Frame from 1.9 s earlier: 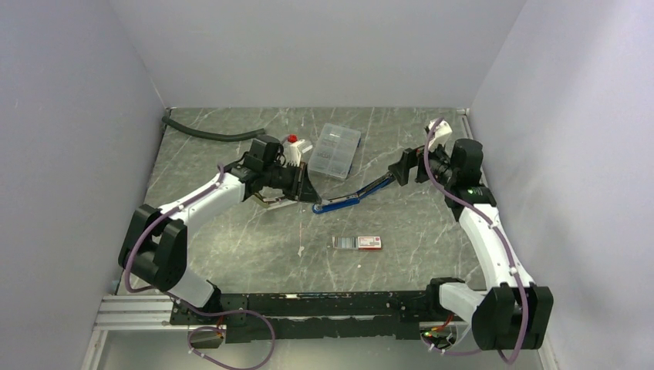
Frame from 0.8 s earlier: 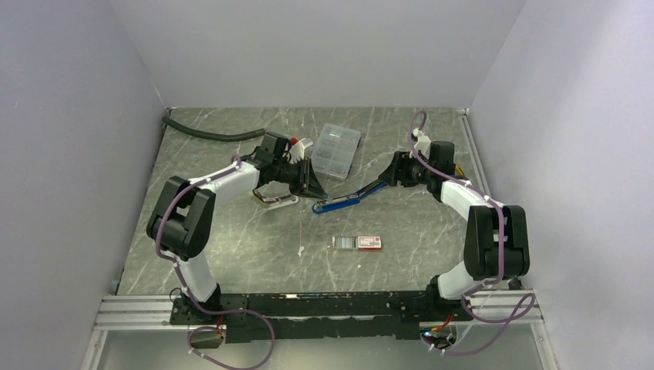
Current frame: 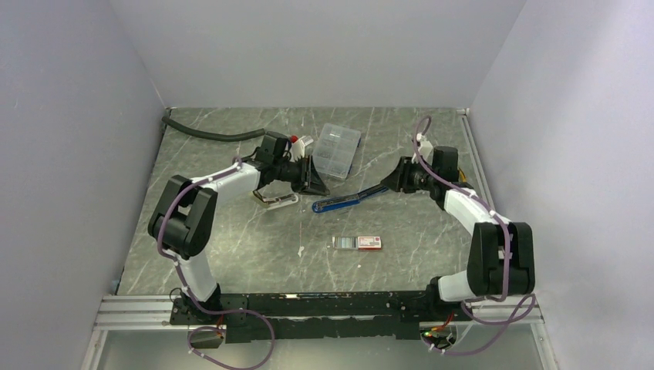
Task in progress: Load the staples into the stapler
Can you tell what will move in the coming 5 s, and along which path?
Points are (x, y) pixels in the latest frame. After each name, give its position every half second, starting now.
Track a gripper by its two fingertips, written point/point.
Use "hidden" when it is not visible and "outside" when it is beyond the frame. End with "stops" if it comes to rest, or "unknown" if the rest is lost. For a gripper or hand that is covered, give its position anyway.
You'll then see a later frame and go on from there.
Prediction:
blue stapler: (353, 198) (353, 200) (355, 193) (358, 189) stops
silver staple strip: (332, 195) (334, 199) (341, 209) (342, 212) (342, 211) (342, 211) (342, 212) (342, 212) (342, 214) (342, 215) (346, 211)
robot's left gripper: (327, 194)/(329, 193) (328, 198)/(331, 198) (333, 204)/(338, 207) (342, 206)/(346, 212) (342, 206)/(344, 209) (341, 208)/(343, 211) (342, 209)/(343, 211) (343, 210)/(344, 211) (343, 210)/(343, 210) (342, 217)/(342, 217) (344, 207)/(344, 207)
robot's right gripper: (382, 182)/(388, 182) (383, 186)/(390, 186) (386, 171)/(393, 172) (385, 166)/(398, 167) (388, 161)/(402, 160) (391, 162)/(405, 160) (393, 162)/(406, 162) (394, 163)/(407, 162) (395, 164)/(407, 164) (397, 163)/(411, 162) (395, 163)/(405, 151)

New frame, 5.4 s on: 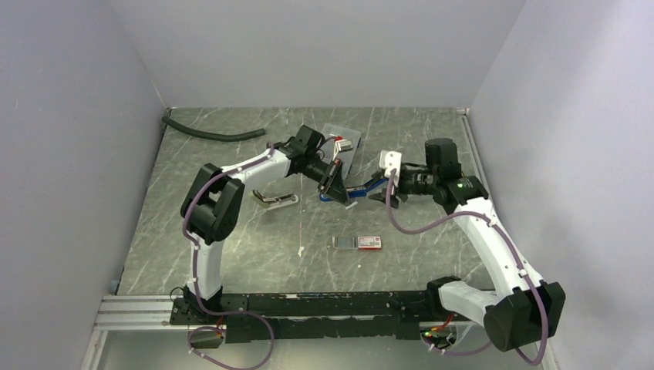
robot's left gripper: (351, 205)/(351, 205) (353, 206)/(353, 206) (354, 207)/(354, 207) (355, 210)/(355, 210) (356, 211)/(356, 211) (356, 211)/(356, 211) (356, 210)/(356, 210) (354, 212)/(355, 211) (336, 191)/(337, 194) (336, 185)/(335, 197) (345, 188)/(344, 200)
robot's right gripper: (368, 196)/(371, 177) (362, 213)/(361, 198) (360, 212)/(359, 201) (359, 212)/(358, 203) (359, 211)/(358, 204) (359, 212)/(358, 206) (359, 211)/(359, 208) (359, 213)/(359, 211) (357, 223)/(357, 221) (350, 210)/(351, 209) (350, 202)/(350, 201)

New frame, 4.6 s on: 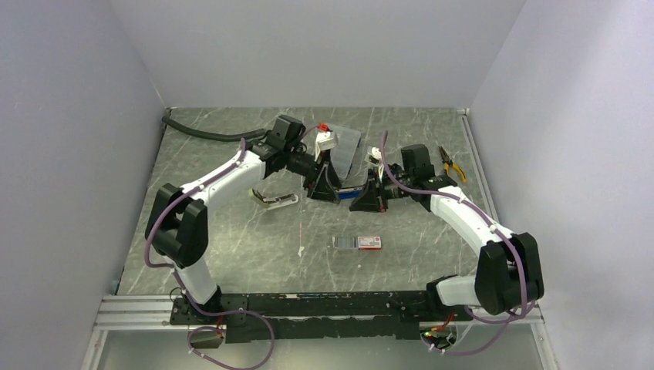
silver staple strip: (346, 208) (346, 202) (346, 202) (346, 202) (347, 201) (348, 200) (348, 199) (342, 194) (336, 190) (331, 186) (332, 183)
robot's left gripper: (341, 187)/(340, 201) (346, 190)/(345, 201) (348, 196)/(347, 203) (348, 197)/(348, 201) (348, 196)/(348, 200) (348, 197)/(348, 199) (348, 198)/(348, 198) (347, 198)/(347, 199) (330, 190)/(330, 190) (328, 184)/(328, 184) (329, 182)/(329, 182)
robot's right gripper: (349, 208)/(350, 206) (350, 201)/(350, 200) (350, 199)/(350, 198) (350, 200)/(350, 199) (351, 202)/(351, 201) (351, 202)/(351, 201) (351, 202)/(351, 201) (355, 201)/(356, 193) (379, 175)/(388, 164) (387, 172)/(406, 165) (383, 172)/(399, 170)

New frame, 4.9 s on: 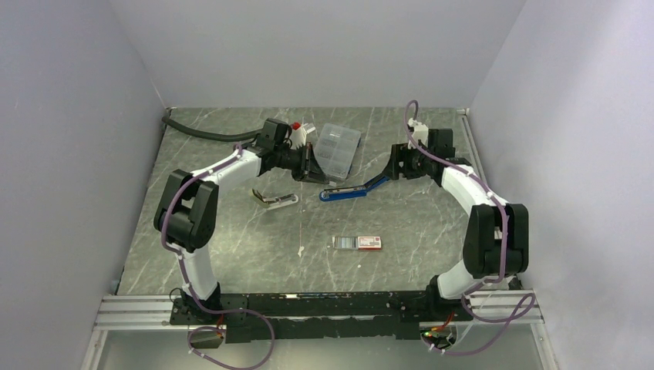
blue stapler: (359, 188) (359, 188) (360, 191) (362, 207) (364, 206) stops
silver staple strip: (332, 183) (332, 184) (333, 184) (335, 188) (337, 196) (340, 199) (342, 202) stops
robot's left gripper: (329, 182)/(329, 182) (328, 183)/(328, 182) (329, 182)/(329, 182) (329, 190)/(330, 190) (335, 195)/(335, 195) (336, 197)/(336, 197) (339, 199)/(339, 199) stops
robot's right gripper: (383, 172)/(400, 170) (384, 169)/(393, 169) (385, 172)/(392, 172) (387, 185)/(394, 186) (395, 183)/(402, 186) (395, 181)/(403, 184) (393, 179)/(406, 183) stops

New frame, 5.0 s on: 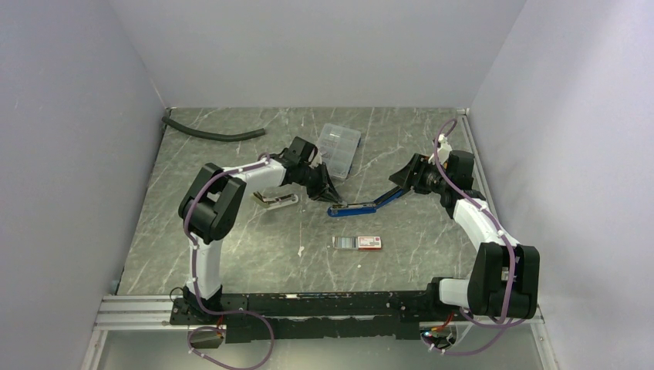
robot's right gripper: (391, 177)/(404, 180) (391, 177)/(403, 180) (391, 177)/(403, 180) (391, 177)/(403, 180) (391, 177)/(403, 180) (390, 178)/(403, 181) (390, 178)/(403, 181) (390, 178)/(403, 181) (391, 180)/(404, 180) (392, 184)/(402, 185) (391, 191)/(403, 189)

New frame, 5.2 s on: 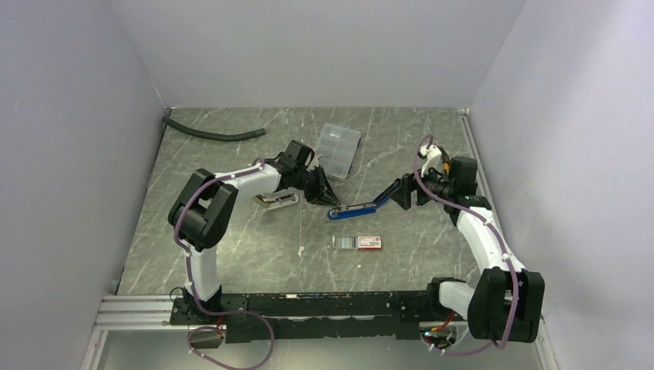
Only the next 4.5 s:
silver staple strip: (342, 206) (342, 202) (340, 200) (339, 198) (342, 193) (347, 200) stops
robot's right gripper: (390, 195)/(408, 184) (393, 198)/(401, 175) (385, 203)/(387, 183) (385, 204)/(387, 191) (383, 205)/(391, 185) stops

